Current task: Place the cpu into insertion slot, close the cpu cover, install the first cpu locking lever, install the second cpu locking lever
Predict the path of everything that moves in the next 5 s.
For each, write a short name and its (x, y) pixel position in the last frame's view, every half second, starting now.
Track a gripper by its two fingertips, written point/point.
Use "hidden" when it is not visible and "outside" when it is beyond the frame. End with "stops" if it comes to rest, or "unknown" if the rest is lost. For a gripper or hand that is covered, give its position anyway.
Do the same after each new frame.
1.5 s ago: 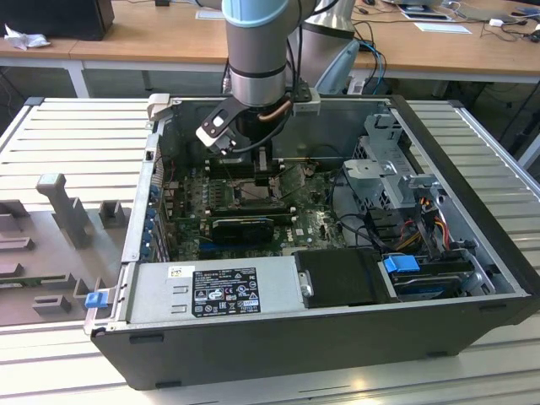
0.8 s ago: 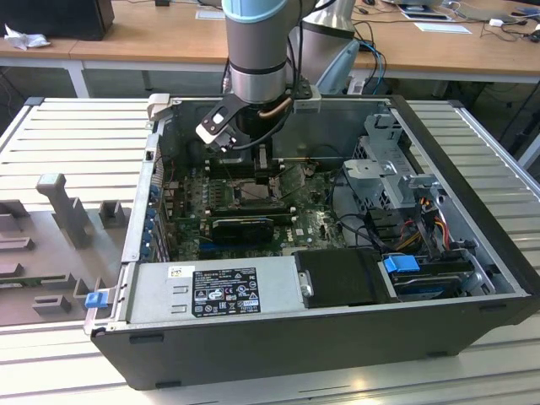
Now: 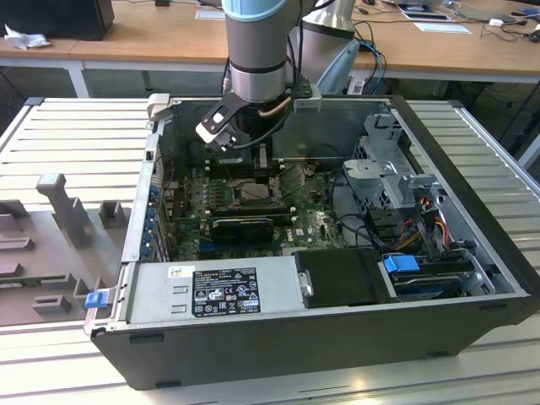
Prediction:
gripper: (262, 183)/(262, 183) (262, 183)/(262, 183) (263, 182)/(262, 181) (263, 179)/(263, 179) (263, 176)/(263, 175) (263, 172)/(263, 171) stops

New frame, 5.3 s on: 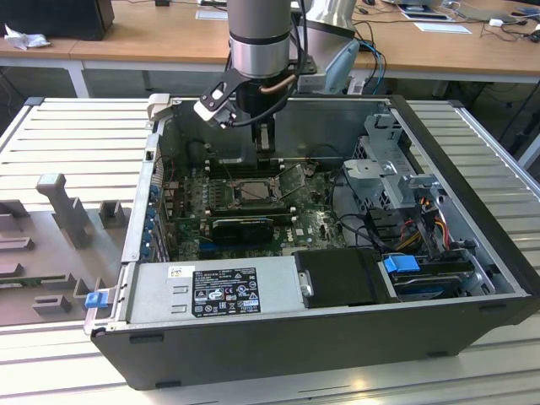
gripper: (264, 169)/(264, 169) (264, 168)/(264, 167) (264, 164)/(264, 164) (268, 164)/(268, 164) (270, 164)/(270, 164) (279, 164)/(279, 164) (282, 164)/(282, 164) (285, 164)/(285, 164) (287, 164)/(287, 164) (290, 164)/(290, 164) (293, 164)/(293, 164)

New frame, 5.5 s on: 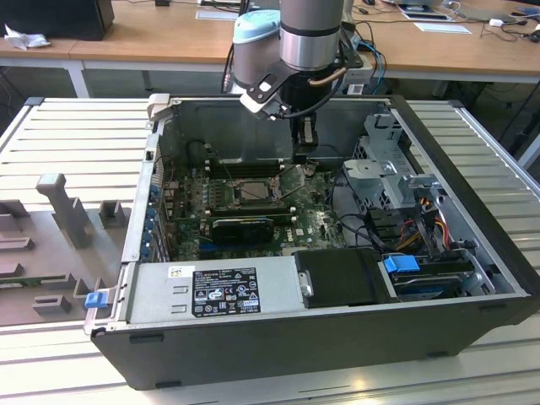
metal CPU socket cover: (291, 181) (291, 181) (291, 181) (291, 181) (291, 181) (291, 181) (291, 180) (290, 179) (286, 178) (283, 176) (281, 175)
gripper: (298, 164)/(298, 163) (300, 164)/(300, 163) (303, 164)/(303, 163) (306, 164)/(305, 163) (309, 166)/(309, 166) (314, 170)/(314, 170) (316, 175)/(316, 175) (311, 176)/(311, 176) (306, 176)/(306, 175) (303, 176)/(303, 176) (300, 176)/(300, 176)

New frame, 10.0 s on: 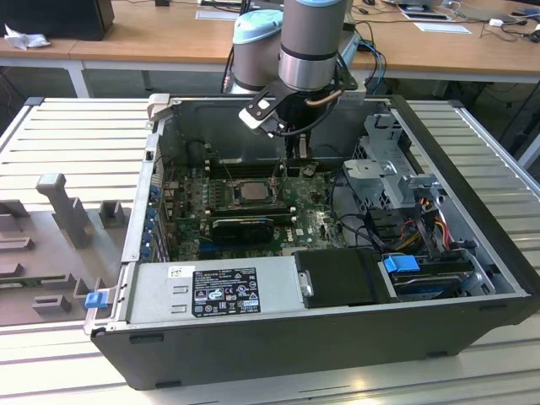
metal CPU socket cover: (275, 175) (275, 175) (274, 175) (274, 175) (272, 175) (265, 181) (254, 191) stops
gripper: (292, 176)/(292, 176) (291, 176)/(291, 176) (291, 176)/(291, 176) (290, 176)/(290, 176) (287, 176)/(287, 176) (284, 176)/(284, 176) stops

